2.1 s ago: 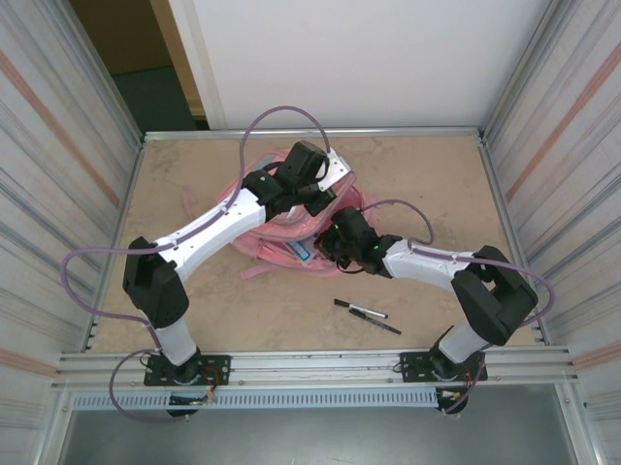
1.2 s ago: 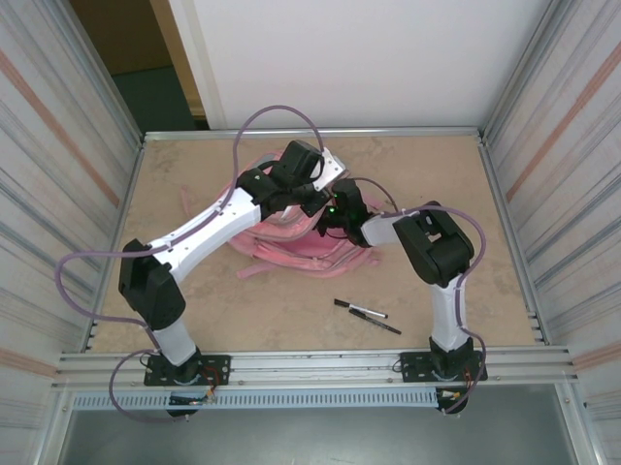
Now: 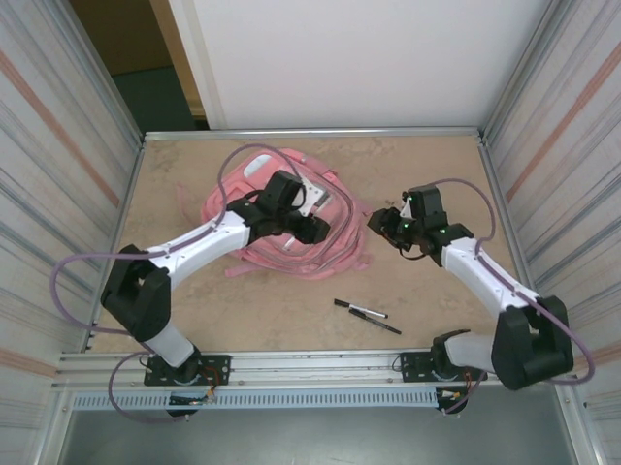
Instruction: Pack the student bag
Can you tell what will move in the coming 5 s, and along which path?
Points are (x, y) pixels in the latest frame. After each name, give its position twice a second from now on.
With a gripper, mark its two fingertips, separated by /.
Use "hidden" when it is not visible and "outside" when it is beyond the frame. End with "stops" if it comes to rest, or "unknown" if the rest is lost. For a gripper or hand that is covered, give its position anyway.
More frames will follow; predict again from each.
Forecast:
pink backpack: (285, 213) (286, 213) (287, 212) (286, 213) (285, 214) (284, 214) (284, 214) (281, 211) (276, 208) (273, 205) (279, 202)
robot's left gripper: (314, 215)/(327, 223) (228, 232)/(248, 225) (234, 250)/(250, 239) (251, 244)/(251, 244) (242, 249)/(254, 240) (238, 258)/(250, 247) (242, 256)/(251, 245) (246, 254)/(255, 242) (243, 237)/(243, 237) (226, 223)/(228, 221) (227, 198)/(236, 185)
robot's right gripper: (367, 223)/(375, 230) (313, 226)/(348, 212) (288, 249)/(315, 234) (302, 231)/(321, 223) (301, 221)/(325, 213) (273, 276)/(290, 269) (278, 264)/(285, 264) (276, 263)/(277, 263) (307, 252)/(307, 252) (323, 242)/(323, 242) (286, 250)/(286, 250)

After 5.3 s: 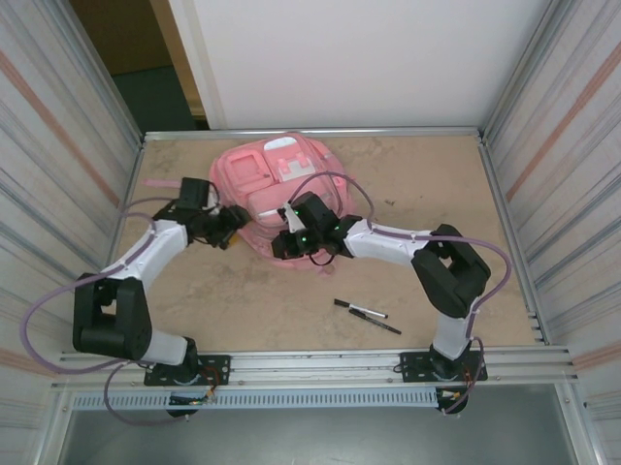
pink backpack: (282, 200) (293, 200) (304, 201) (312, 202) (310, 203) (304, 202) (299, 200) (298, 200) (295, 205) (292, 209) (291, 209)
robot's left gripper: (238, 230)/(249, 218) (253, 228)/(253, 228) (246, 208)/(249, 205) (237, 226)/(249, 215) (260, 222)/(260, 222) (263, 216)/(263, 216) (262, 220)/(262, 220) (263, 225)/(263, 225) (252, 243)/(252, 243) (251, 249)/(264, 241) (259, 251)/(270, 240)
robot's right gripper: (270, 252)/(270, 252) (272, 255)/(273, 255) (304, 245)/(304, 245) (271, 249)/(272, 249) (264, 253)/(265, 253) (310, 246)/(310, 246) (332, 237)/(332, 237) (346, 216)/(348, 217) (368, 212)/(372, 214) (332, 222)/(344, 219) (323, 236)/(332, 231)

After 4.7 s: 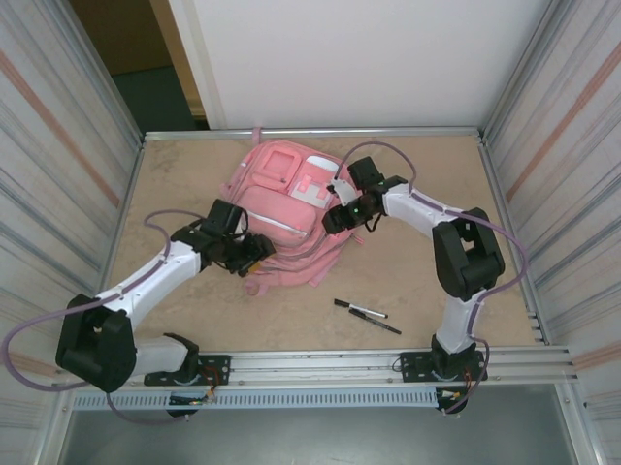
robot's left gripper: (260, 259)/(273, 249) (253, 245)/(261, 236) (250, 240)/(255, 234) (251, 238)/(253, 236) (248, 238)/(248, 238) (242, 246)/(246, 242) (252, 225)/(261, 216) (261, 221)/(261, 221) stops
robot's right gripper: (324, 226)/(336, 222) (322, 239)/(327, 235) (315, 244)/(319, 242) (310, 248)/(317, 243) (316, 240)/(316, 240) (335, 223)/(338, 223) (313, 225)/(326, 217) (305, 239)/(320, 229) (303, 236)/(316, 221) (305, 241)/(308, 237) (300, 247)/(301, 247)

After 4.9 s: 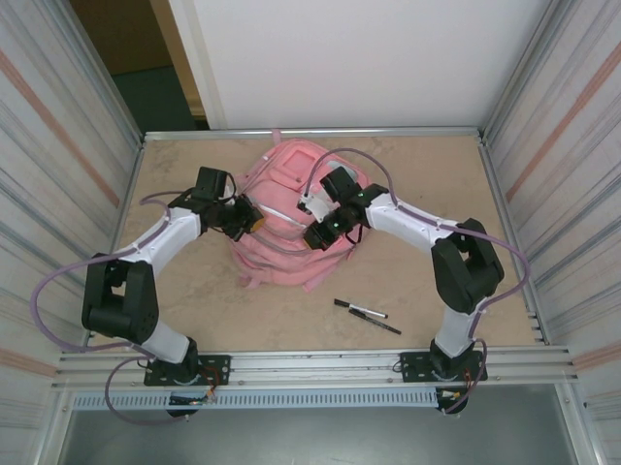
pink backpack: (298, 212) (306, 214) (312, 216) (312, 215) (312, 214) (311, 213) (310, 213) (309, 211) (309, 209) (309, 207) (302, 204)
robot's left gripper: (263, 216)/(264, 216) (264, 220)/(264, 220) (264, 229)/(272, 221) (286, 256)/(298, 257) (283, 247)/(295, 251) (283, 242)/(290, 245) (278, 242)/(286, 245) (283, 243)/(291, 246) (287, 241)/(287, 241) (277, 240)/(277, 240) (312, 236)/(312, 236)
robot's right gripper: (303, 244)/(303, 244) (277, 264)/(281, 265) (283, 255)/(297, 256) (299, 246)/(311, 253) (298, 243)/(300, 245) (297, 238)/(299, 239) (297, 234)/(299, 236) (296, 232)/(297, 234) (297, 230)/(298, 231) (307, 223)/(307, 224) (322, 197)/(328, 209)

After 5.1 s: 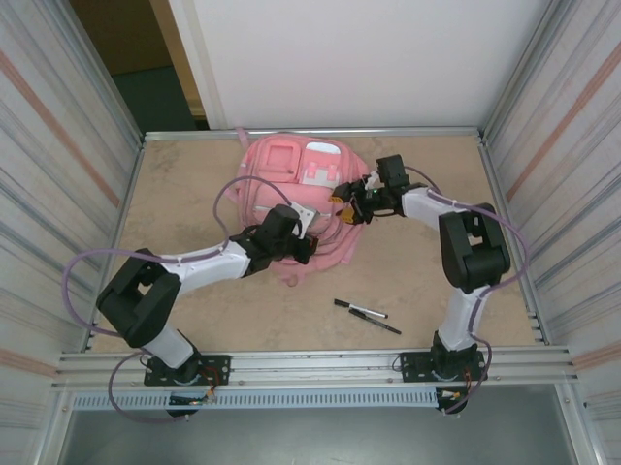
pink backpack: (301, 203) (301, 204) (306, 210) (311, 215) (310, 217) (310, 212) (314, 210) (317, 209) (321, 208) (319, 203) (319, 203)
robot's left gripper: (317, 236)/(317, 236) (320, 237)/(320, 237) (280, 237)/(280, 237) (309, 242)/(309, 242) (320, 246)/(320, 246) (289, 247)/(289, 247) (321, 244)/(321, 244) (325, 250)/(325, 250) (295, 234)/(295, 234) (285, 224)/(299, 232) (323, 226)/(334, 252)
robot's right gripper: (328, 200)/(335, 213) (320, 220)/(324, 225) (330, 216)/(331, 217) (335, 214)/(347, 230) (336, 235)/(338, 239) (344, 204)/(353, 214) (345, 220)/(357, 236) (339, 235)/(340, 236) (340, 227)/(341, 228) (337, 219)/(345, 230) (379, 195)/(406, 217)

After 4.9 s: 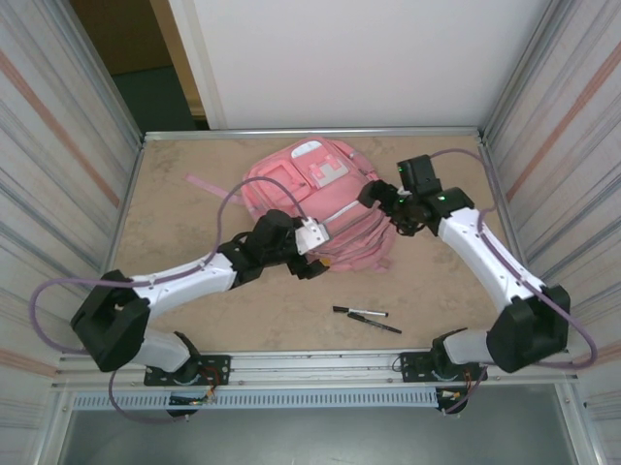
pink backpack: (319, 203) (319, 203) (318, 202) (314, 204) (308, 207) (306, 208) (306, 208) (305, 209) (304, 210) stops
black pen: (375, 323) (375, 323) (375, 323) (375, 323) (375, 323) (375, 323) (373, 327) (362, 328) (346, 326) (332, 315) (330, 268)
robot's left gripper: (313, 224)/(329, 254) (338, 224)/(342, 236) (339, 210)/(339, 212) (319, 192)/(320, 193) (307, 202)/(307, 203) (302, 207)/(303, 208) (302, 207)/(303, 208) (301, 208)/(301, 209) (299, 209)/(300, 210) (300, 210)/(301, 210) (306, 211)/(307, 212)
robot's right gripper: (362, 199)/(389, 219) (400, 210)/(422, 236) (383, 218)/(407, 239) (365, 227)/(383, 243) (354, 254)/(375, 262) (360, 308)/(383, 310) (356, 327)/(376, 323) (355, 335)/(363, 330) (354, 335)/(356, 333) (321, 295)/(322, 295) (332, 231)/(332, 232)

